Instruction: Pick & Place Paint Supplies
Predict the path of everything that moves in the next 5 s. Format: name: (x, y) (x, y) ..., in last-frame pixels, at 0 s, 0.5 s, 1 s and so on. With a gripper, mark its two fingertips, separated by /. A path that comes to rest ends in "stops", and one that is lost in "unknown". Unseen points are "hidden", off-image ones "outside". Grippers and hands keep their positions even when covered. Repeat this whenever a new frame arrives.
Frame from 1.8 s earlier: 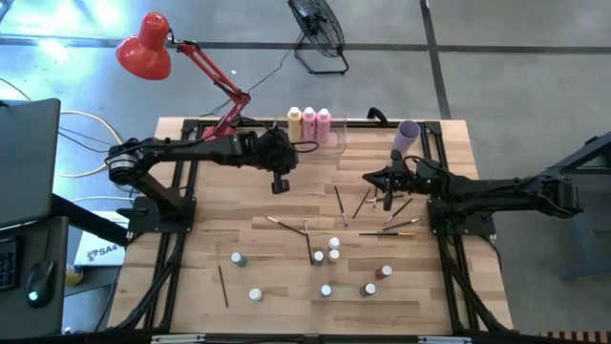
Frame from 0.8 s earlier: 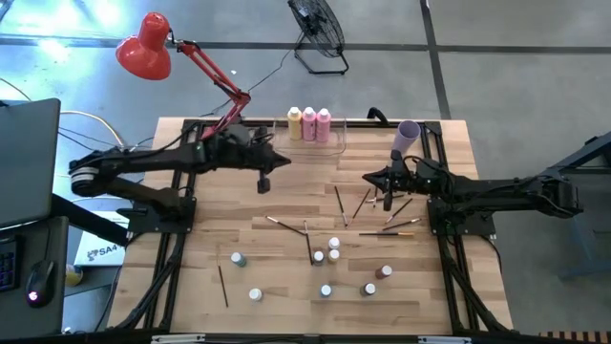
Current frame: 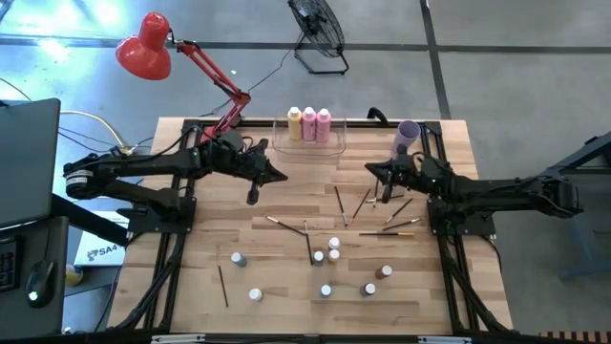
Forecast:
robot's right gripper: (365, 165)/(365, 165) (365, 172)/(365, 172) (366, 173)/(366, 173) (366, 175)/(366, 175) (366, 174)/(366, 174) (364, 179)/(364, 179) (371, 164)/(371, 164) (370, 166)/(370, 166) (364, 181)/(364, 181) (367, 192)/(367, 192) (376, 189)/(376, 189)

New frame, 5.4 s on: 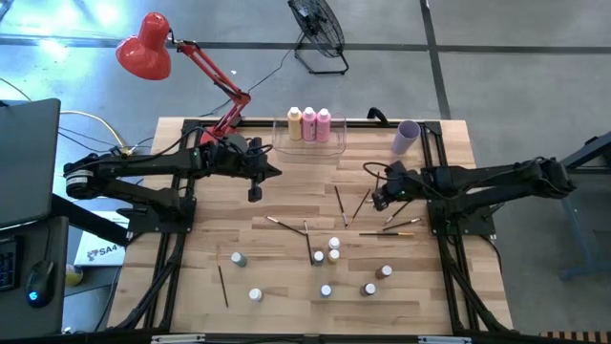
robot's right gripper: (376, 191)/(376, 191) (376, 191)/(376, 191) (376, 194)/(376, 194) (376, 199)/(377, 199) (373, 197)/(380, 195) (374, 204)/(380, 202) (371, 206)/(376, 205) (371, 205)/(376, 203) (373, 204)/(374, 204) stops

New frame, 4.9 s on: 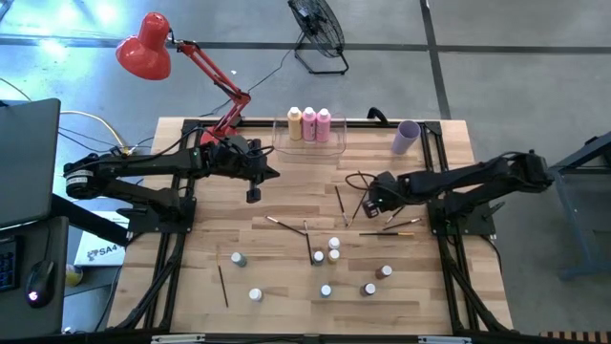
thin black paintbrush: (368, 186) (357, 182) (351, 180) (343, 171) (331, 174) (321, 179) (314, 185) stops
robot's left gripper: (280, 175)/(280, 175) (281, 170)/(281, 170) (288, 154)/(289, 167) (300, 158)/(302, 171) (300, 160)/(301, 169) (304, 172)/(307, 175) (305, 176)/(307, 179) (306, 190)/(308, 195) (306, 193)/(307, 197) (309, 193)/(309, 195) (309, 198)/(309, 199)
robot's right gripper: (376, 204)/(376, 204) (372, 196)/(373, 196) (369, 189)/(369, 189) (361, 174)/(361, 174) (353, 170)/(353, 170) (339, 173)/(339, 173) (335, 178)/(335, 178) stops

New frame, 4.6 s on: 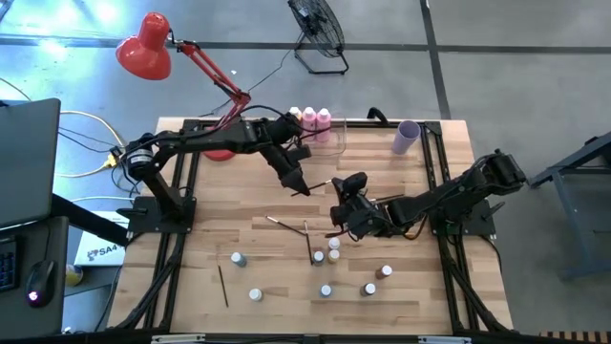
thin black paintbrush: (313, 187) (313, 188) (313, 188) (314, 189) (315, 189) (316, 190) (316, 182) (331, 174) (341, 171) (348, 173) (348, 172)
robot's left gripper: (309, 194)/(309, 195) (309, 198)/(309, 199) (309, 198)/(309, 198) (309, 198)/(309, 198) (308, 198)/(308, 199) (309, 198)/(309, 198) (322, 182)/(322, 182) (326, 180)/(326, 181) (341, 176)/(341, 177) (348, 175)/(348, 176) (348, 175)/(348, 176)
robot's right gripper: (333, 179)/(333, 179) (333, 179)/(333, 179) (334, 179)/(334, 179) (336, 178)/(336, 178) (342, 183)/(344, 179) (370, 159)/(372, 155) (373, 176)/(373, 174) (371, 181)/(371, 179) (378, 168)/(378, 166) (373, 179)/(373, 170) (369, 178)/(369, 167)

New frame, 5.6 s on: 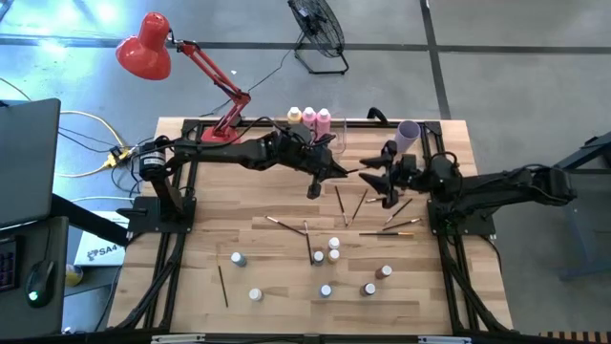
thin black paintbrush: (348, 172) (348, 172) (348, 171) (357, 165) (383, 148) (414, 129) (421, 123) (419, 119) (413, 119) hidden hidden
robot's left gripper: (348, 175)/(348, 176) (348, 176)/(348, 176) (348, 175)/(348, 176) (348, 171)/(346, 182) (335, 163)/(333, 174) (329, 160)/(328, 171) stops
robot's right gripper: (360, 173)/(360, 161) (360, 170)/(360, 165) (360, 166)/(360, 166) (359, 165)/(359, 165) (387, 141)/(387, 141) (424, 121)/(424, 121) (428, 120)/(428, 120) (424, 113)/(424, 113) (419, 110)/(419, 110) (418, 115)/(418, 115) (417, 120)/(417, 120)

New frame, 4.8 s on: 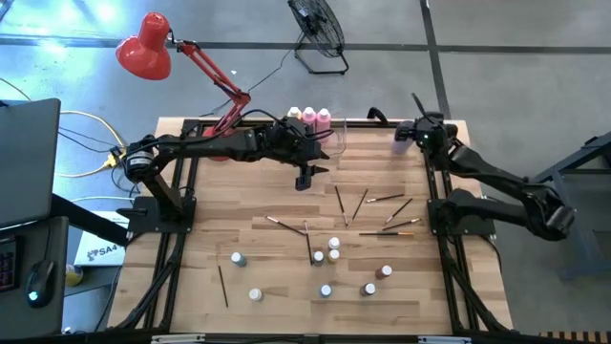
robot's left gripper: (329, 160)/(329, 171) (329, 160)/(329, 171) (328, 160)/(327, 171) (328, 160)/(327, 171) (327, 160)/(327, 171) (327, 160)/(327, 171) (327, 160)/(327, 171) (327, 160)/(327, 171) (326, 161)/(326, 172) (305, 162)/(305, 163) (271, 173)/(271, 174)
robot's right gripper: (416, 120)/(416, 120) (416, 120)/(418, 120) (415, 115)/(423, 115) (412, 116)/(423, 116) (406, 118)/(414, 116) (387, 155)/(387, 152) (396, 185)/(396, 184) (395, 184)/(395, 183) (389, 175)/(389, 174) stops

